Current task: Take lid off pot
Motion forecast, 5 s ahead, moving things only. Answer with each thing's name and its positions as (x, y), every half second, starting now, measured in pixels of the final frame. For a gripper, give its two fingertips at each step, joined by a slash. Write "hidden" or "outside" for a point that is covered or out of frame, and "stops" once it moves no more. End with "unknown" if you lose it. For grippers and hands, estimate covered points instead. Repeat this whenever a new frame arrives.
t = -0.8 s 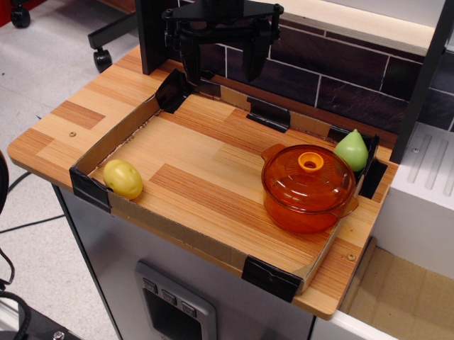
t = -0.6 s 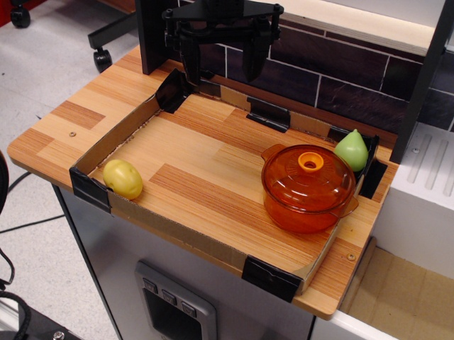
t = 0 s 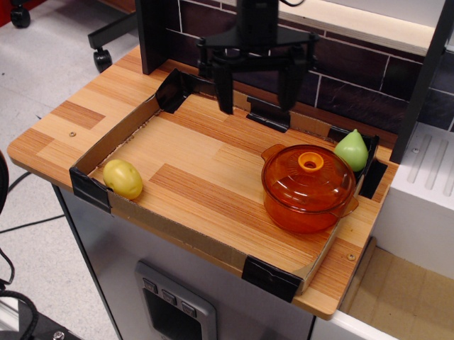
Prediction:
orange transparent lid: (309, 178) (309, 178) (309, 178) (309, 178) (307, 176) (293, 167) (257, 135) (227, 126) (203, 133) (198, 144) (201, 144)
black robot gripper: (227, 113)/(286, 110) (262, 122)/(327, 120) (283, 148)/(348, 148) (283, 171)/(343, 173) (289, 175)/(330, 177) (278, 166)/(310, 166) (242, 134)/(274, 132) (212, 125)/(242, 123) (190, 133)/(218, 131) (180, 134)/(217, 134) (180, 127)/(234, 125)

